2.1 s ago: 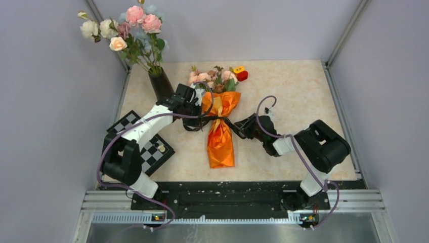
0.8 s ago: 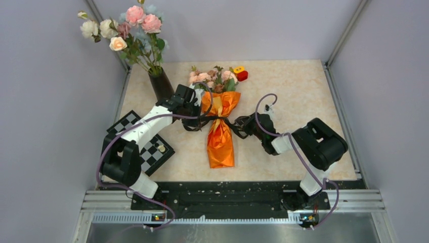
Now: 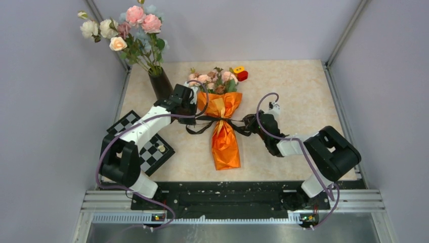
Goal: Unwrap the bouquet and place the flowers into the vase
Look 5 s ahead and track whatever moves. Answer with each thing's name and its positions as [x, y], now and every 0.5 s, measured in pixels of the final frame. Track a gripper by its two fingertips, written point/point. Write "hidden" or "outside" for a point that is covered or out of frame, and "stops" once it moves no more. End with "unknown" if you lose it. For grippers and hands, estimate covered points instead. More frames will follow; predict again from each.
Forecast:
orange-wrapped bouquet: [221, 116] [222, 117] [225, 117] [229, 117] [232, 116] [236, 116] stops
black ribbon: [219, 122] [220, 123] [223, 122] [225, 122] [227, 122] [229, 121] [230, 120] [231, 120] [233, 120] [235, 119] [237, 119]
robot's left gripper: [195, 123]/[195, 123] [192, 124]/[192, 124] [191, 124]/[191, 124] [191, 125]/[191, 125] [189, 125]/[189, 125] [188, 126]/[188, 126] [188, 126]/[188, 126] [188, 126]/[188, 126] [187, 125]/[187, 125] [186, 126]/[186, 126] [180, 124]/[180, 124]
robot's right gripper: [244, 118]/[244, 118] [248, 118]/[248, 118] [252, 119]/[252, 119] [258, 116]/[258, 116] [263, 117]/[263, 117] [267, 114]/[267, 114] [265, 103]/[265, 103] [266, 99]/[266, 99] [276, 98]/[276, 98] [286, 98]/[286, 98] [294, 99]/[294, 99]

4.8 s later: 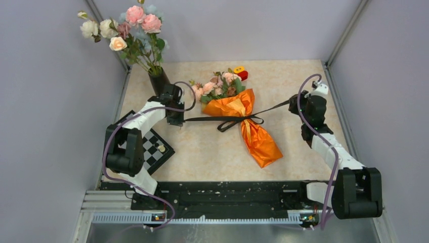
black ribbon: [237, 119] [239, 119] [241, 118] [245, 117] stops
robot's left gripper: [182, 125]/[182, 125] [177, 124]/[177, 124] [174, 123]/[174, 123] [173, 123]/[173, 123] [170, 122]/[170, 122] [167, 121]/[167, 121] [160, 120]/[160, 120] [155, 118]/[155, 118] [148, 117]/[148, 117] [141, 117]/[141, 117] [135, 117]/[135, 117]
robot's right gripper: [291, 99]/[292, 99] [301, 99]/[301, 99] [311, 97]/[311, 97] [326, 91]/[326, 91] [332, 91]/[332, 91] [335, 92]/[335, 92] [339, 94]/[339, 94] [344, 94]/[344, 94] [352, 93]/[352, 93] [360, 92]/[360, 92] [368, 91]/[368, 92]

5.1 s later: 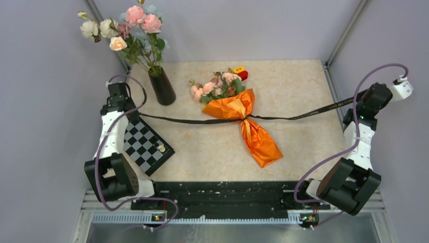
robot's left gripper: [134, 118]/[134, 118] [124, 122]/[142, 113] [147, 114]/[167, 112] [170, 113]/[188, 113] [176, 114]/[192, 115] [183, 116]/[199, 116] [224, 130]/[235, 129] [230, 137]/[240, 135] [233, 139]/[239, 138] [237, 139]/[237, 139] [235, 139]/[235, 139]
robot's right gripper: [369, 92]/[369, 92] [362, 84]/[375, 100] [328, 80]/[342, 90] [271, 116]/[279, 119] [259, 136]/[263, 138] [255, 131]/[262, 132] [242, 122]/[246, 122] [239, 120]/[242, 120] [237, 121]/[240, 121] [239, 120]/[239, 120] [242, 121]/[242, 121]

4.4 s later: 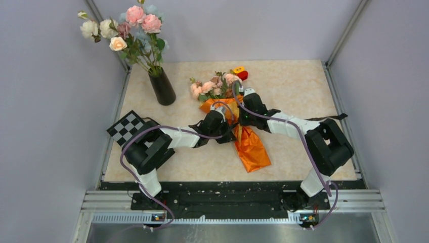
robot's right gripper: [239, 120]/[239, 120] [241, 120]/[242, 120] [244, 120]/[244, 120] [250, 121]/[251, 121] [253, 115]/[256, 115] [246, 123]/[249, 123] [244, 126]/[247, 126] [243, 127]/[246, 127] [241, 124]/[244, 124] [241, 122]/[241, 122] [246, 115]/[246, 115]

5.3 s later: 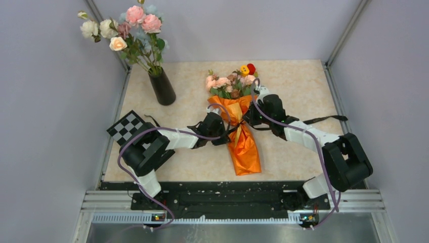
orange-wrapped bouquet: [237, 119] [237, 119] [237, 119] [237, 119] [232, 120] [229, 120] stops
robot's left gripper: [231, 141]/[231, 141] [231, 141]/[231, 141] [231, 141]/[231, 141] [230, 141]/[230, 141] [225, 141]/[225, 141] [206, 138]/[217, 136] [216, 136]/[230, 133] [221, 135]/[234, 133] [227, 136]/[229, 135] stops
robot's right gripper: [242, 117]/[243, 117] [240, 124]/[242, 123] [240, 124]/[241, 124] [244, 116]/[245, 116] [243, 120]/[243, 120] [240, 128]/[242, 128] [234, 125]/[236, 124] [231, 123]/[234, 122] [231, 125]/[234, 123] [230, 125]/[233, 124] [229, 125]/[231, 125]

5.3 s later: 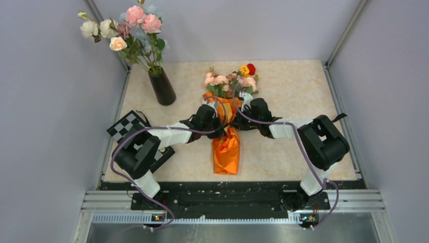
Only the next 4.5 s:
orange-wrapped bouquet: [227, 119] [224, 122] [222, 124] stops
black ribbon: [237, 126] [235, 128] [233, 131] stops
robot's left gripper: [227, 135]/[227, 135] [227, 136]/[227, 136] [218, 139]/[218, 139] [217, 143]/[217, 143] stops
robot's right gripper: [230, 124]/[230, 124] [236, 121]/[237, 121] [234, 126]/[238, 124] [221, 132]/[222, 131] stops

